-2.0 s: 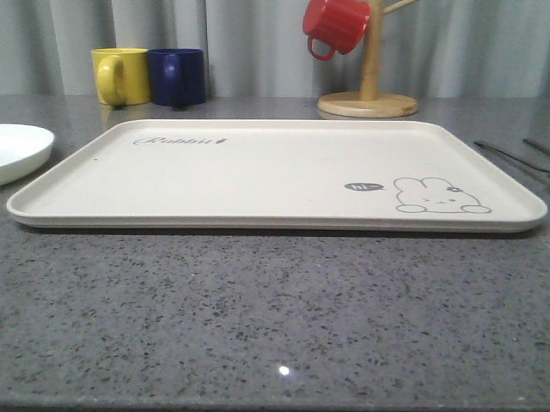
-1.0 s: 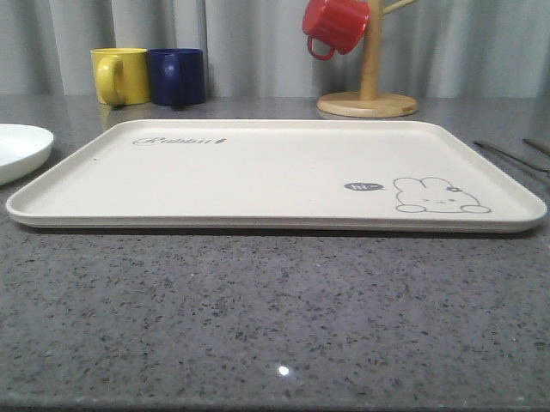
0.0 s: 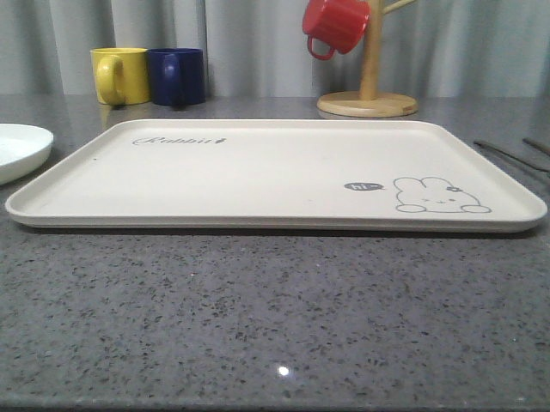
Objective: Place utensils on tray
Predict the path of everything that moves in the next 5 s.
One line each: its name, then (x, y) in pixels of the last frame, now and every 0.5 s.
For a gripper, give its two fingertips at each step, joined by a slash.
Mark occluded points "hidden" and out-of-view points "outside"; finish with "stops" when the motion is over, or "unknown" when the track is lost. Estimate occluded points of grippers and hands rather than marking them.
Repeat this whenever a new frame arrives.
white round plate: (19, 153) (19, 153) (19, 153) (21, 143) (33, 95) (45, 47) (119, 64) (194, 159) (198, 167) stops
robot's left gripper: outside outside outside outside outside outside outside (81, 76)/(82, 76) (70, 87)/(102, 77) outside outside

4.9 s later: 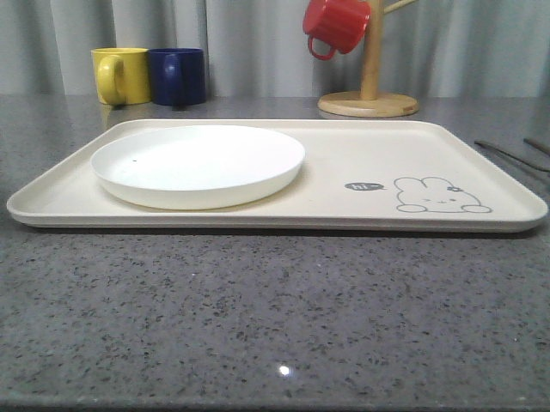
metal fork: (518, 159) (518, 159) (518, 159) (518, 159) (518, 159) (518, 159) (518, 159) (518, 159) (516, 134) (483, 106) (424, 102)
robot's right gripper: outside outside outside outside outside outside (542, 83)/outside (507, 139)/outside (515, 153)/(534, 155) (493, 69)/(500, 71) (379, 87)/(386, 88)

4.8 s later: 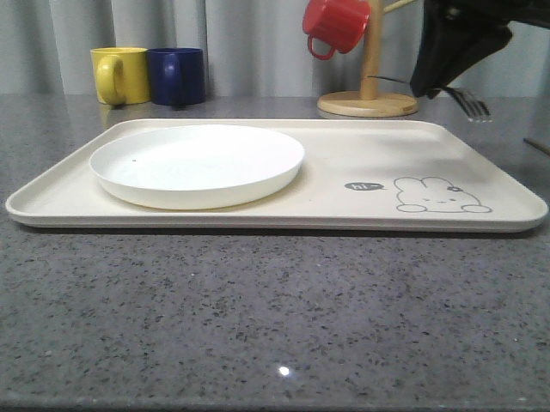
metal fork: (437, 91) (404, 119) (371, 146) (345, 168) stops
metal chopsticks: (538, 146) (538, 146) (538, 146) (538, 146) (538, 146) (538, 146) (538, 146) (540, 138) (533, 126) (483, 111) (425, 143)
robot's right gripper: (417, 70)/(424, 72) (334, 109)/(341, 111) (326, 146)/(338, 148) (318, 106)/(359, 116) (492, 57)/(540, 58) outside outside outside outside (456, 75)/(468, 78) (399, 113)/(410, 116)

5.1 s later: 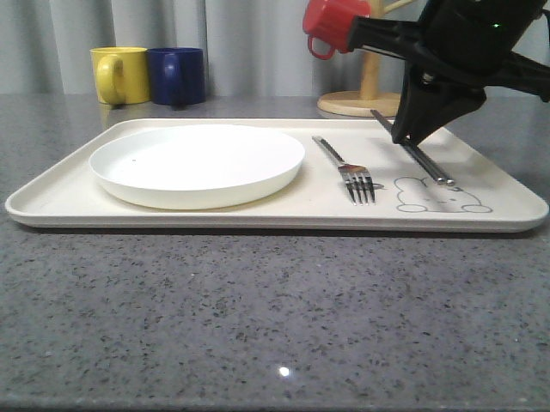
metal chopsticks: (414, 150) (408, 159) (402, 168) (398, 173) stops
metal spoon: hidden hidden hidden hidden hidden hidden hidden hidden (497, 109) (467, 155) (466, 164)
robot's right gripper: (393, 117)/(404, 120) (382, 130)/(392, 133) (370, 137)/(400, 147) (446, 61)/(484, 66) outside outside outside outside (445, 79)/(451, 80) (430, 123)/(436, 124) (422, 139)/(439, 143)

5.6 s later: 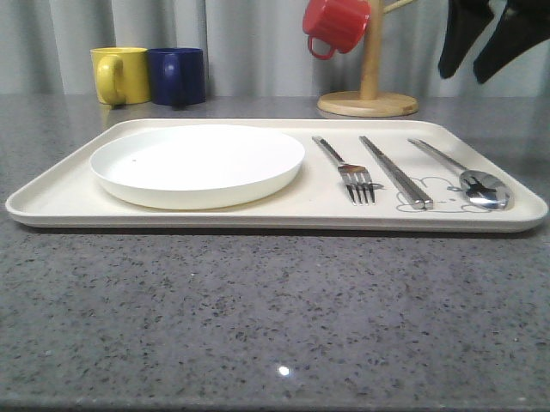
robot's right gripper: (433, 62)/(464, 69) outside outside outside outside outside outside outside stops

